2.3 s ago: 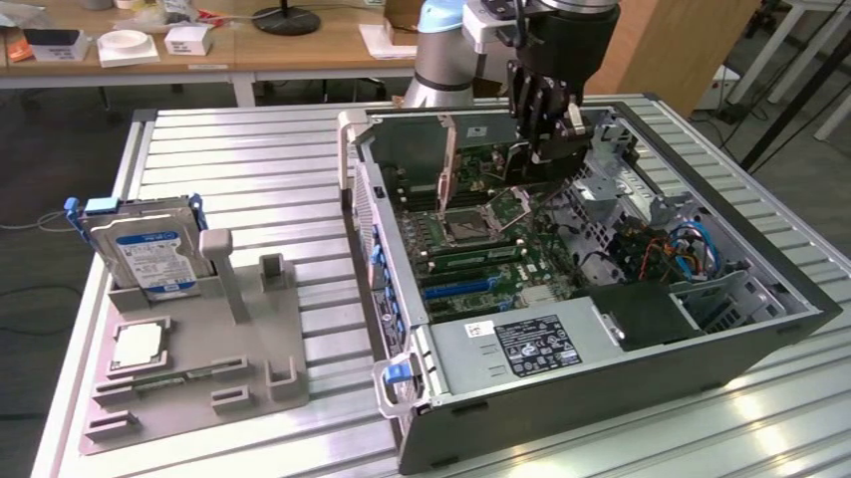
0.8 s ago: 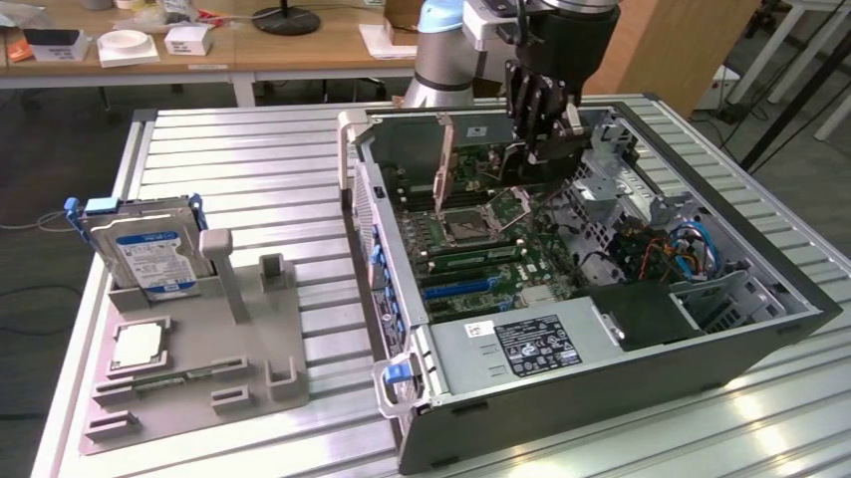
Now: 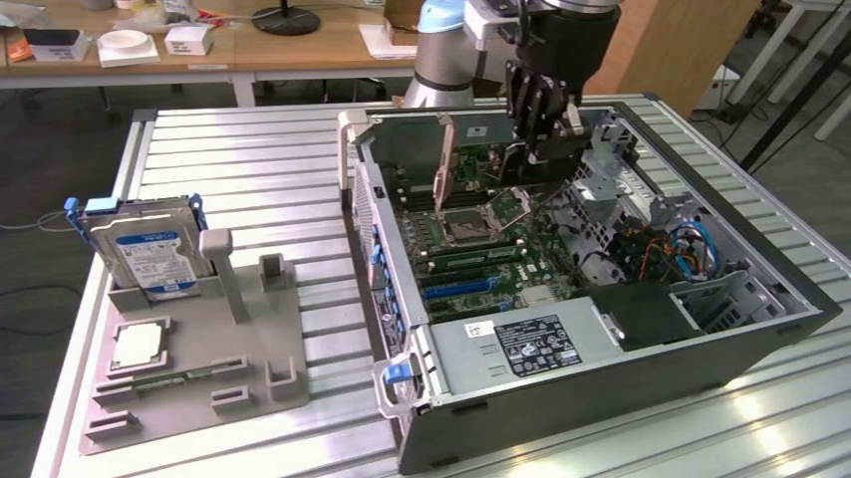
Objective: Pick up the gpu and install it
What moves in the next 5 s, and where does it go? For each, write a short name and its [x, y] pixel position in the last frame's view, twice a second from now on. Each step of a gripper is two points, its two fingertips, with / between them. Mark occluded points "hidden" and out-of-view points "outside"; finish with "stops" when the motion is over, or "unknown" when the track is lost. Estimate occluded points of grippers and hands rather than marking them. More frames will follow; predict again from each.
graphics card: [511, 165] [511, 165] [510, 165] [510, 167] [510, 169] [509, 171] [509, 173] [509, 176] [508, 179] stops
gripper: [516, 163]/[523, 174] [516, 164]/[523, 174] [516, 164]/[523, 175] [516, 165]/[522, 176] [515, 167]/[522, 178] [515, 169]/[522, 180] [515, 172]/[522, 183] [515, 174]/[521, 185] [515, 177]/[521, 188] [514, 181]/[521, 192] [513, 185]/[520, 196]

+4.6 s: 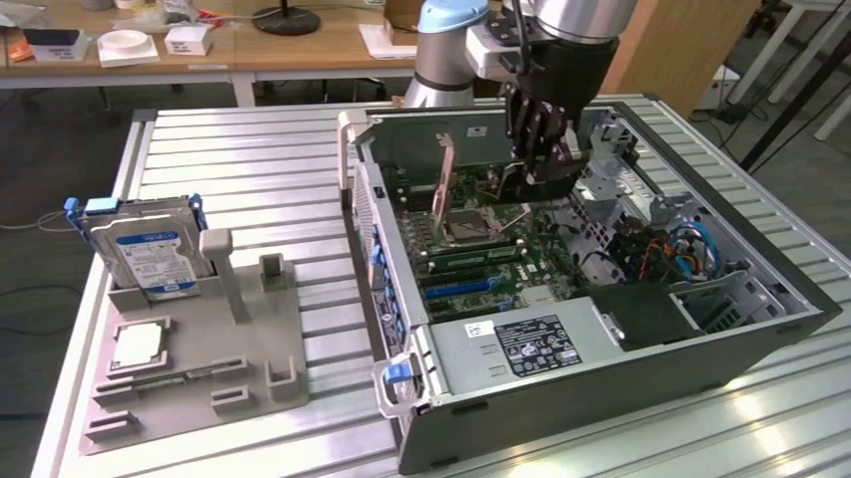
graphics card: [508, 183] [507, 187] [507, 187] [507, 188] [507, 188] [506, 192] [505, 196] [503, 200] [495, 211] [490, 220] [488, 224]
gripper: [514, 182]/[521, 193] [513, 185]/[520, 196] [513, 185]/[520, 196] [513, 185]/[520, 196] [513, 186]/[520, 197] [512, 188]/[519, 199] [511, 192]/[518, 203] [511, 196]/[517, 207] [505, 206]/[512, 217] [498, 215]/[504, 226] [495, 219]/[501, 230]

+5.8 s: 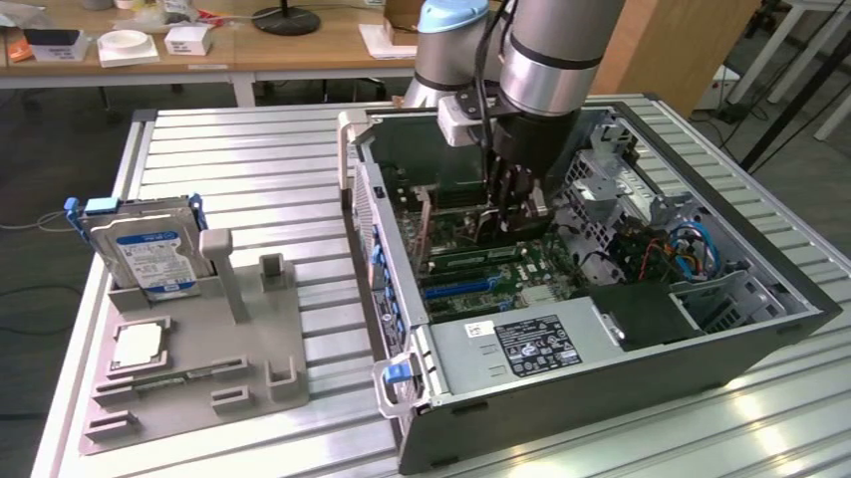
graphics card: [484, 231] [483, 234] [481, 237] [480, 240] [479, 242] [478, 245] [476, 248] [475, 250] [474, 253] stops
gripper: [491, 225]/[497, 236] [490, 228]/[496, 240] [490, 232]/[495, 243] [488, 235]/[494, 247] [487, 238]/[493, 250] [486, 241]/[492, 252] [485, 243]/[490, 255] [483, 246]/[488, 257] [482, 248]/[487, 260] stops

